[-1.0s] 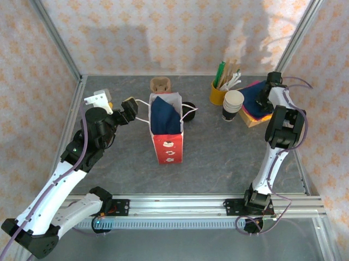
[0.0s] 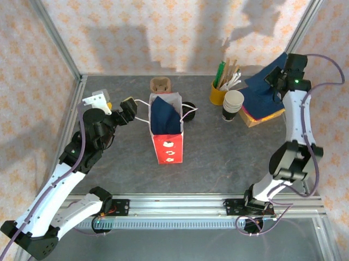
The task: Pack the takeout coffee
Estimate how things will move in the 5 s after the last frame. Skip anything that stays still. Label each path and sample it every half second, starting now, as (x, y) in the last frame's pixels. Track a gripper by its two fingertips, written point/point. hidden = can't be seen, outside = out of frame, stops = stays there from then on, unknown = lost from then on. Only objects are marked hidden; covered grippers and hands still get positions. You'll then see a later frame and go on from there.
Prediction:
navy blue napkin: (268, 77) (216, 82) (164, 87) (157, 97) (161, 108) (164, 110) (163, 109) (163, 110) (164, 112) (165, 114) (165, 115)
robot's left gripper: (110, 103)/(130, 98) (125, 105)/(143, 103) (128, 106)/(144, 103) (128, 107)/(144, 104) (128, 107)/(143, 104) (128, 107)/(143, 104) (128, 108)/(143, 105) (127, 108)/(143, 105) (127, 108)/(142, 105) (123, 107)/(139, 104) (122, 107)/(138, 104)
robot's right gripper: (273, 79)/(273, 79) (244, 58)/(244, 58) (173, 83)/(173, 83) (153, 103)/(153, 103) (162, 112)/(162, 112) (170, 117)/(170, 117) (166, 112)/(170, 112) (160, 102)/(168, 103) (161, 104)/(166, 104) (166, 116)/(168, 116) (163, 111)/(166, 111)

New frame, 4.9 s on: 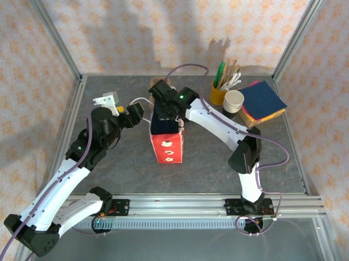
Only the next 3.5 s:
robot's left gripper: (122, 107)/(138, 104) (121, 107)/(138, 103) (122, 108)/(138, 105) (121, 109)/(138, 105) (119, 108)/(136, 104) (83, 102)/(103, 91) (80, 122)/(99, 111) (86, 130)/(104, 120)
robot's right gripper: (165, 114)/(167, 114) (161, 100)/(165, 100) (163, 97)/(167, 97) (162, 107)/(166, 107) (161, 87)/(168, 87) (223, 78)/(242, 83) (248, 114)/(266, 124) (244, 123)/(262, 131)

